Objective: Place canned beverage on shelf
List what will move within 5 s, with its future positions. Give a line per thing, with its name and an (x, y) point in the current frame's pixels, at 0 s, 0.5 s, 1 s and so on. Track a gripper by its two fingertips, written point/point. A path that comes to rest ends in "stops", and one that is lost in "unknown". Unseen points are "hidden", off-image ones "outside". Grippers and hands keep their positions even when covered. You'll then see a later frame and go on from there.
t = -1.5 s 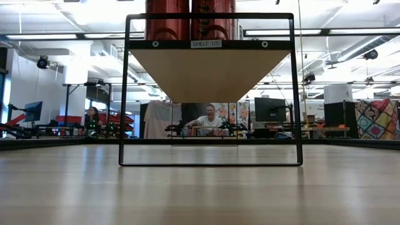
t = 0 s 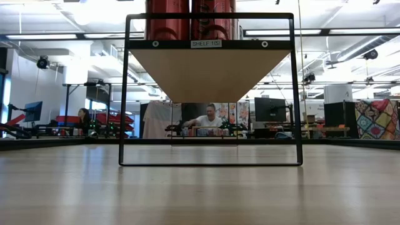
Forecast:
red beverage can: hidden hidden hidden hidden hidden hidden (248, 14) (251, 41) (249, 53) hidden hidden
robot's right gripper: outside outside outside outside outside outside (235, 1)/(239, 8) (242, 31)/(246, 37) (240, 44)/(243, 49) (234, 51)/(237, 56) (237, 54)/(241, 59)

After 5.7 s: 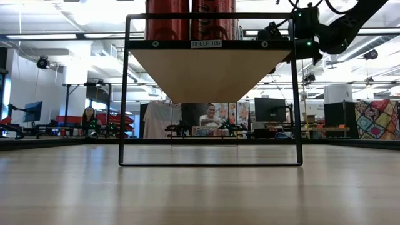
robot's right gripper: (237, 55)/(241, 61) (236, 55)/(242, 62) (230, 62)/(236, 68) (227, 63)/(232, 69) (225, 63)/(231, 68) (225, 62)/(231, 68) (226, 64)/(232, 70) (225, 62)/(232, 68) (225, 59)/(232, 65) (228, 48)/(234, 55) (235, 30)/(241, 40)

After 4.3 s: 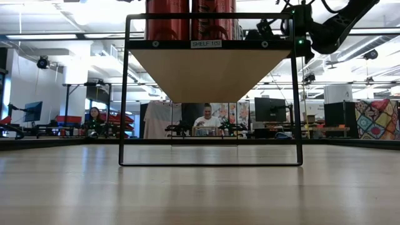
robot's right gripper: (227, 53)/(233, 60) (231, 38)/(237, 47) (248, 45)/(252, 51) (247, 72)/(247, 72) (241, 73)/(241, 73) (239, 74)/(239, 74) (237, 74)/(237, 74) (237, 66)/(237, 66) (243, 30)/(243, 30) (253, 2)/(253, 2) outside

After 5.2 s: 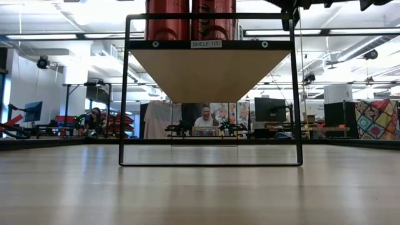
robot's left gripper: outside outside outside outside outside (121, 2)/outside (110, 16)/outside (106, 21)/(96, 3) (108, 42)/(97, 25) (108, 46)/(97, 30) (108, 46)/(97, 28)
robot's right gripper: outside outside outside outside (265, 12)/(265, 12) (277, 17)/(277, 17) (292, 33)/(292, 33) (310, 32)/(310, 32) (309, 55)/(309, 55) (305, 70)/(305, 70) (305, 70)/(305, 70)

